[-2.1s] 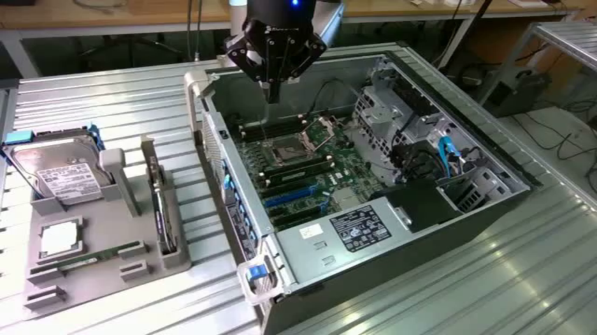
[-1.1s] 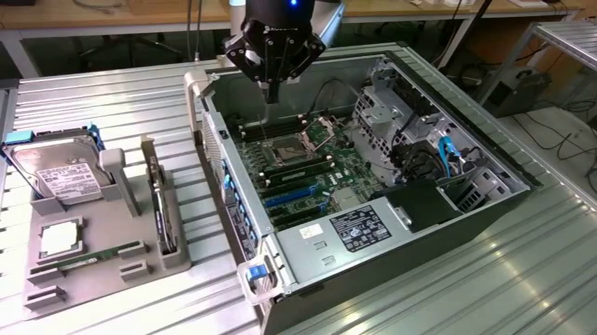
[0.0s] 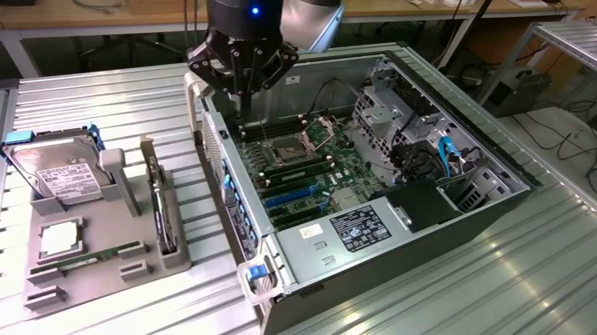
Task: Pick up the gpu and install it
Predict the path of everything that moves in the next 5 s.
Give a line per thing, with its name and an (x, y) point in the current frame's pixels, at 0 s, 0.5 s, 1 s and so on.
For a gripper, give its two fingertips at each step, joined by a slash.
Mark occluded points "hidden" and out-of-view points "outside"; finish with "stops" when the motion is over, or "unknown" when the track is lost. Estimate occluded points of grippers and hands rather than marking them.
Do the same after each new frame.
gripper: (246, 112)/(246, 112) (232, 118)/(231, 118) (210, 127)/(209, 127) (191, 135)/(190, 135) (171, 143)/(171, 143) (148, 154)/(147, 154) (146, 155)/(146, 155) (146, 155)/(146, 155) (150, 155)/(141, 156) (157, 156)/(135, 160) (157, 161)/(135, 165)

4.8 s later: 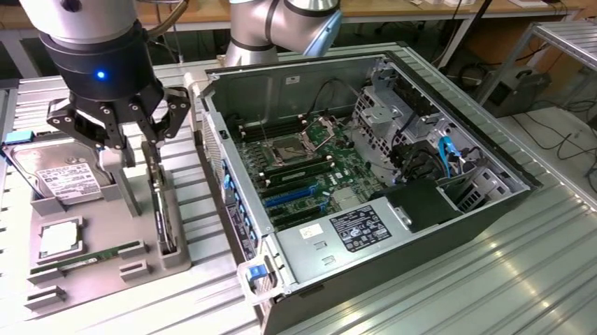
gripper: (157, 159)/(135, 163) (157, 165)/(136, 169) (159, 171)/(137, 175) (160, 176)/(140, 180) (162, 181)/(142, 185) (163, 185)/(143, 189) (164, 190)/(145, 194) (166, 195)/(147, 199) (168, 201)/(149, 205) (169, 205)/(151, 209) (169, 207)/(151, 210)

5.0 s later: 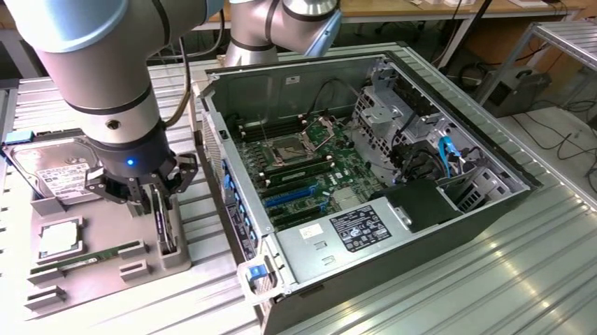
graphics card: (160, 206) (159, 206) (159, 207) (159, 207) (159, 207) (157, 203) (155, 196) (152, 189) (147, 177) (143, 166) (145, 148)
gripper: (169, 207)/(151, 210) (169, 207)/(151, 211) (166, 208)/(155, 211) (166, 208)/(155, 211) (166, 208)/(154, 211) (165, 205)/(153, 208) (161, 193)/(149, 196) (158, 183)/(145, 186) (154, 169)/(140, 172) (150, 157)/(136, 160) (151, 141)/(136, 144)

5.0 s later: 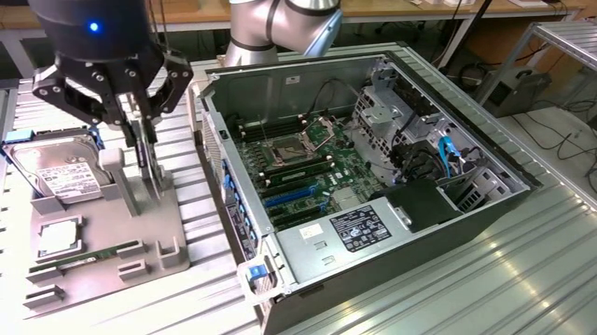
graphics card: (145, 148) (162, 131) (182, 114) (206, 105) (230, 102) (249, 100) (270, 104) (289, 107) (301, 108) (307, 108) (314, 109)
gripper: (151, 141)/(136, 144) (167, 122)/(151, 125) (189, 103)/(172, 105) (212, 93)/(197, 95) (232, 90)/(217, 92) (250, 90)/(236, 92) (269, 93)/(256, 95) (291, 98)/(278, 99) (310, 101)/(299, 103) (325, 104)/(315, 106) (326, 104)/(315, 106)

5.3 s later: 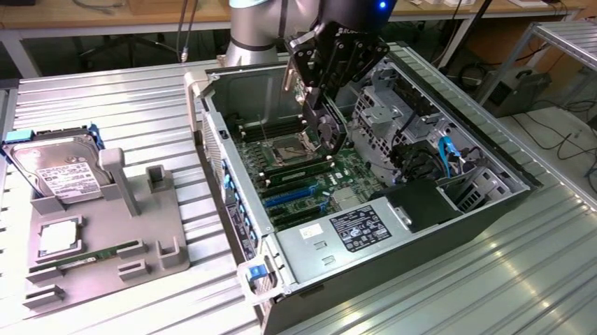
gripper: (326, 104)/(315, 106) (326, 104)/(315, 106) (325, 105)/(315, 106) (325, 105)/(315, 107) (324, 105)/(315, 109) (323, 106)/(315, 110) (323, 106)/(317, 111) (324, 107)/(318, 113) (324, 108)/(320, 115) stops

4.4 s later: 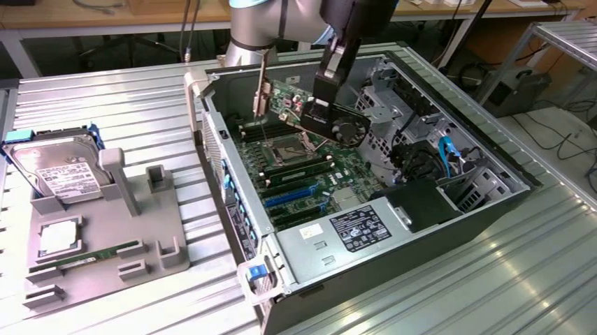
graphics card: (311, 113) (310, 115) (309, 117) (308, 120) (307, 123) (307, 126) (307, 129) (306, 132) (306, 136) (305, 141) (304, 147)
gripper: (324, 109)/(321, 116) (323, 110)/(321, 118) (322, 112)/(322, 120) (321, 114)/(322, 122) (321, 116)/(323, 124) (320, 118)/(323, 126) (320, 119)/(324, 127) (319, 120)/(324, 128) (318, 124)/(323, 132) (316, 131)/(321, 139) (315, 137)/(320, 144)

